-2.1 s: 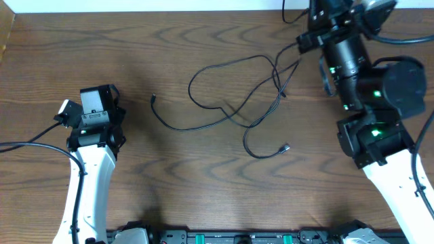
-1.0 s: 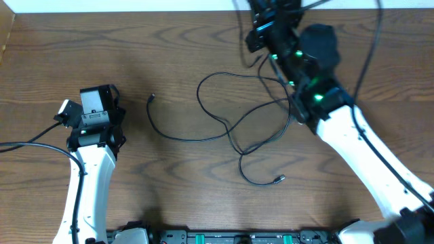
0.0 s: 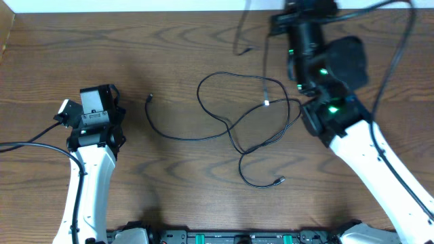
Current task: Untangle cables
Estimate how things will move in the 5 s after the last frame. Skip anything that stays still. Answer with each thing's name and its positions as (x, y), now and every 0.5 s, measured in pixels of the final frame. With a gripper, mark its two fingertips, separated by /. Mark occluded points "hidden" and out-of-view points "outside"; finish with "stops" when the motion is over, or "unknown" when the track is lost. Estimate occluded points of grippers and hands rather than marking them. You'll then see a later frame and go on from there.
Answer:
short black cable: (258, 42) (344, 75) (327, 60) (343, 72) (372, 103) (374, 109) (375, 115) (376, 119) stops
right gripper: (303, 22)/(302, 18) (366, 30)/(366, 26) (366, 35)/(366, 32) (399, 50)/(399, 47) (423, 88)/(425, 83) (403, 92)/(406, 79) (384, 96)/(388, 75) (367, 103)/(372, 76) (359, 113)/(363, 86) (357, 120)/(363, 96) (357, 121)/(362, 104)

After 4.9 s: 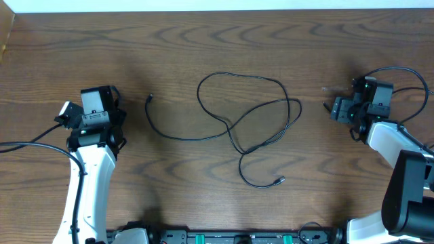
short black cable: (376, 119) (376, 120) (376, 118) (389, 123) (396, 133) (396, 135) (395, 132) (394, 120) (408, 104) (417, 102) (417, 106)
right gripper: (357, 122)/(362, 102) (359, 115)/(360, 111) (362, 110)/(363, 107) (382, 110)/(384, 107) (395, 116)/(397, 114) (390, 129)/(402, 116) (395, 127)/(398, 124) (399, 117)/(401, 114) (418, 102)/(421, 99) outside outside

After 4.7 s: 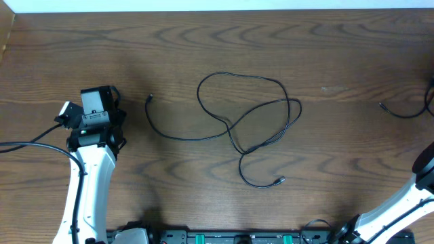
long black cable: (238, 123) (238, 123) (238, 123) (238, 123) (238, 123) (238, 123) (237, 124) (237, 124) (231, 124) (230, 113) (245, 83)
right gripper: outside outside (327, 95)/(327, 69) (317, 99)/(316, 72) (300, 106)/(298, 78) (292, 116)/(291, 89) (288, 120)/(288, 99) (284, 124)/(284, 108) (275, 122)/(275, 113) (276, 98)/(276, 94) (296, 47)/(296, 44)

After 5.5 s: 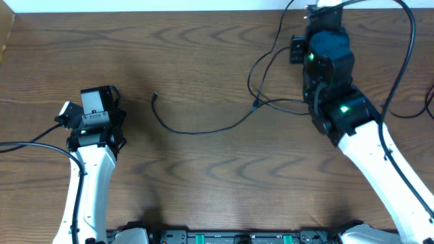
long black cable: (259, 83) (283, 86) (297, 93) (308, 93) (314, 93) (317, 85) (325, 87) stops
right gripper: (319, 49)/(319, 45) (345, 48)/(346, 45) (352, 51)/(353, 48) (380, 48)/(382, 45) (404, 49)/(406, 46) (406, 46)/(408, 43) (422, 73)/(424, 70) (374, 85)/(384, 59) (325, 101)/(329, 74) (303, 111)/(310, 87) (304, 113)/(319, 91)

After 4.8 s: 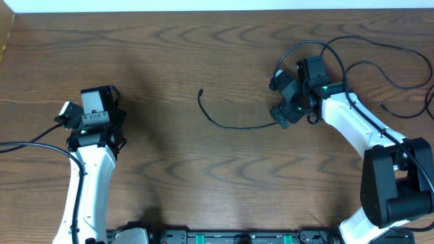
long black cable: (328, 86) (328, 86) (328, 86) (325, 90) (324, 92) (321, 91) (326, 87) (363, 72) (416, 88) stops
right gripper: (298, 113)/(313, 91) (312, 113)/(328, 92) (310, 115)/(323, 97) (311, 114)/(315, 108) (311, 115)/(312, 112) (310, 116)/(311, 112) (317, 112)/(318, 109) (355, 95)/(357, 92) (415, 113)/(418, 113) (410, 118)/(426, 106) (389, 94)/(393, 66)

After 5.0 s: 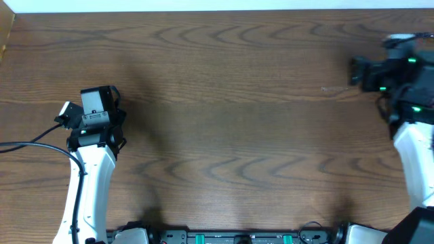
left gripper: (99, 137)/(115, 113) (99, 137)/(115, 113) (99, 137)/(115, 113) (99, 137)/(115, 113) (99, 137)/(115, 113) (102, 137)/(121, 114) (107, 138)/(131, 115) (112, 140)/(140, 120) (117, 141)/(149, 129) (122, 139)/(157, 132) (121, 138)/(158, 133)
right gripper: (389, 94)/(393, 66) (368, 99)/(372, 71) (347, 105)/(350, 76) (343, 106)/(346, 77) stops

